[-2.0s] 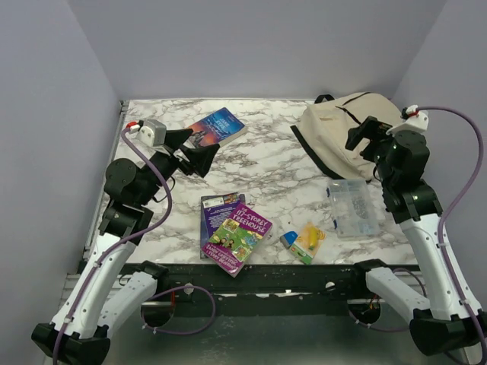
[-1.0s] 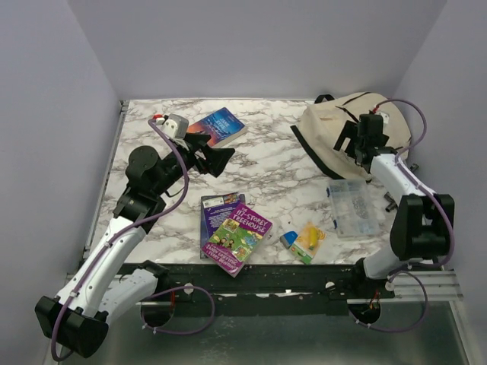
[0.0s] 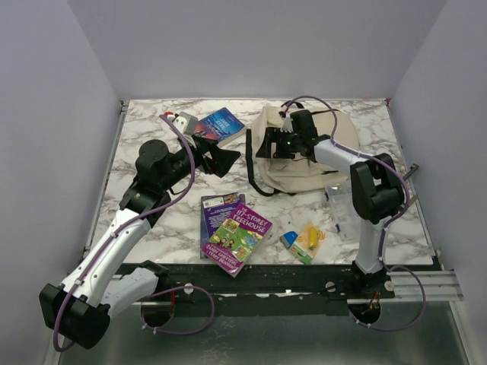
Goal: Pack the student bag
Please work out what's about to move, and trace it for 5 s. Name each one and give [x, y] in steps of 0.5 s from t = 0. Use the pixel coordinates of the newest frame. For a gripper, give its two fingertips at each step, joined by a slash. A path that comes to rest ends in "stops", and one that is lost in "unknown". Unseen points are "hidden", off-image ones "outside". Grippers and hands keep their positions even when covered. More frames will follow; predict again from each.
robot's left gripper: [219, 141]/[240, 152] [221, 143]/[241, 153] [225, 146]/[245, 154] [230, 148]/[248, 154] [235, 152]/[252, 155] [253, 148]/[266, 143] [276, 146]/[287, 142] [281, 155]/[290, 150] [283, 159]/[290, 152] [281, 153]/[287, 145] [283, 149]/[290, 141]
robot's right gripper: [257, 155]/[273, 156] [299, 136]/[323, 137] [346, 150]/[365, 162] [342, 149]/[360, 159] [303, 130]/[322, 134] [297, 110]/[310, 111] [293, 118]/[302, 116] [294, 116]/[295, 116] [295, 122]/[295, 122] [296, 148]/[296, 148] [306, 162]/[306, 162]

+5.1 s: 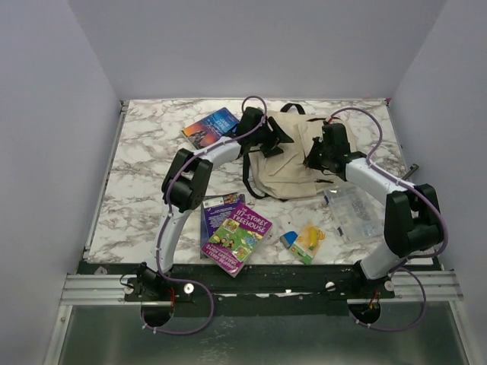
beige backpack: [300, 156] [295, 161] [292, 163] [293, 163] [295, 160] [297, 157] [295, 159] [296, 159] [298, 160] [297, 166] [297, 167]
clear plastic case: [354, 212] [355, 214] [355, 214] [355, 214] [355, 214] [355, 214] [355, 214] [355, 214] [355, 214] [361, 217] [362, 218]
robot's left gripper: [282, 150]/[292, 141] [305, 135]/[316, 129] [291, 146]/[304, 141] [292, 153]/[304, 146] [304, 145]/[304, 145] [301, 142]/[301, 142] [302, 144]/[302, 144] [304, 146]/[304, 146] [305, 147]/[305, 147] [307, 150]/[307, 150] [301, 148]/[307, 145]
robot's right gripper: [305, 162]/[305, 162] [307, 158]/[307, 158] [307, 158]/[307, 158] [305, 158]/[305, 158] [310, 178]/[310, 178] [309, 187]/[311, 187] [293, 162]/[300, 167] [298, 165]/[303, 169] [304, 169]/[304, 169] [317, 189]/[317, 189] [308, 184]/[316, 187]

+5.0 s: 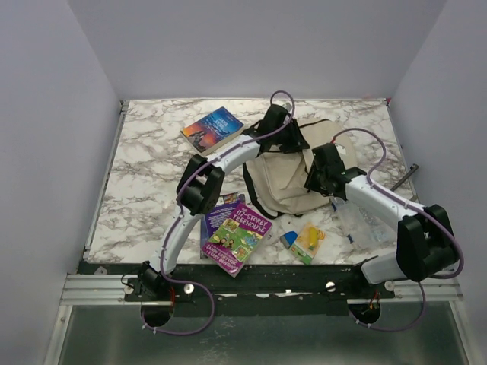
beige backpack: [298, 167] [295, 167] [296, 167] [298, 166] [298, 165] [297, 165] [291, 166] [285, 167] [287, 163] stops
robot's left gripper: [302, 148]/[307, 146] [282, 126]/[297, 122] [268, 165]/[284, 163] [270, 179]/[284, 174] [266, 172]/[279, 167] [266, 172]/[279, 167] [265, 172]/[278, 168] [261, 154]/[272, 148] [264, 160]/[276, 155] [266, 171]/[278, 172] [275, 182]/[286, 187]
robot's right gripper: [308, 184]/[316, 187] [308, 161]/[323, 163] [309, 160]/[314, 160] [321, 166]/[322, 166] [309, 154]/[317, 157] [301, 161]/[308, 164] [288, 156]/[288, 156] [283, 158]/[282, 159] [288, 156]/[304, 165] [311, 194]/[332, 203] [313, 235]/[326, 241]

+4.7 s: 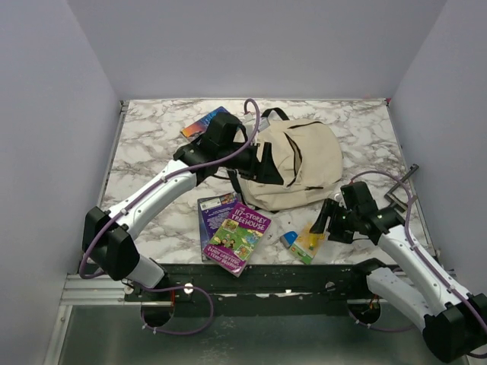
yellow and green stationery packet: [307, 243] [307, 243] [307, 242] [297, 210] [280, 196] [275, 197] [273, 196] [256, 176] [245, 157] [247, 155] [272, 152]
robot's left gripper: [271, 178]/[283, 181] [274, 183]/[286, 188] [273, 184]/[285, 189] [269, 178]/[280, 180] [265, 173]/[271, 170] [259, 171]/[265, 167] [266, 175]/[267, 174] [251, 157]/[251, 157] [231, 143]/[231, 143] [230, 138]/[230, 138] [228, 138]/[227, 135]
robot's right gripper: [312, 230]/[328, 237] [312, 237]/[325, 242] [310, 239]/[319, 241] [305, 211]/[310, 212] [281, 192]/[285, 190] [275, 194]/[280, 191] [272, 191]/[276, 188] [266, 188]/[291, 185] [242, 181]/[253, 188] [251, 173]/[251, 177] [252, 162]/[252, 162]

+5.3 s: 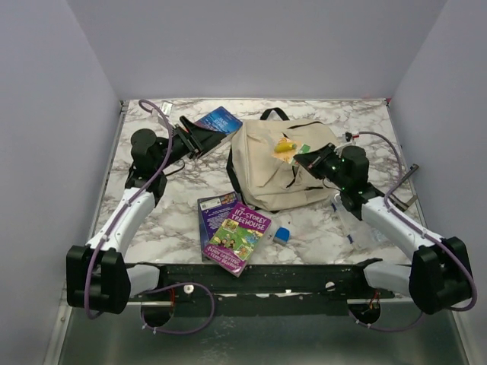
beige backpack: [287, 163] [287, 163] [287, 163] [287, 163] [287, 164] [286, 164] [285, 165] [285, 165] [285, 165] [287, 169] [290, 174]
yellow and green stationery packet: [291, 151] [308, 164] [332, 170] [331, 170] [327, 171] [317, 175] [314, 168] [321, 160] [320, 161] [316, 160] [312, 157]
robot's left gripper: [220, 139]/[225, 133] [262, 151]/[276, 152] [287, 155]/[300, 154] [286, 163]/[296, 163] [289, 168]/[290, 168] [288, 163]/[288, 163] [292, 149]/[292, 149] [284, 160]/[298, 160] [286, 174]/[291, 172] [293, 177]/[293, 177] [289, 183]/[304, 182]
robot's right gripper: [295, 156]/[295, 156] [313, 165]/[313, 165] [336, 171]/[336, 171] [337, 170]/[337, 170] [335, 170]/[335, 170] [321, 176]/[321, 176] [318, 164]/[318, 164] [327, 159]/[327, 159] [328, 160]/[328, 160] [321, 162]/[321, 162] [313, 152]/[313, 152]

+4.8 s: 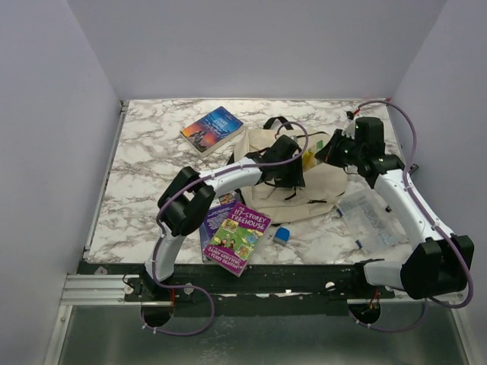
yellow and green stationery packet: [313, 156] [309, 159] [307, 161] [302, 164] [304, 165] [304, 169] [292, 173] [304, 160] [322, 142] [323, 150] [318, 158]
robot's left gripper: [293, 185]/[304, 185] [273, 169]/[291, 167] [277, 171]/[295, 169] [278, 171]/[294, 169] [274, 167]/[288, 166] [284, 162]/[294, 162] [281, 164]/[290, 164] [277, 160]/[288, 160] [279, 160]/[287, 160] [278, 172]/[287, 171] [278, 171]/[278, 171]
robot's right gripper: [317, 155]/[317, 155] [306, 155]/[306, 155] [318, 157]/[318, 157] [308, 161]/[308, 161] [305, 165]/[305, 165] [311, 172]/[311, 172] [296, 180]/[296, 180] [298, 173]/[298, 173] [321, 151]/[321, 151] [323, 158]/[323, 158] [319, 166]/[319, 166]

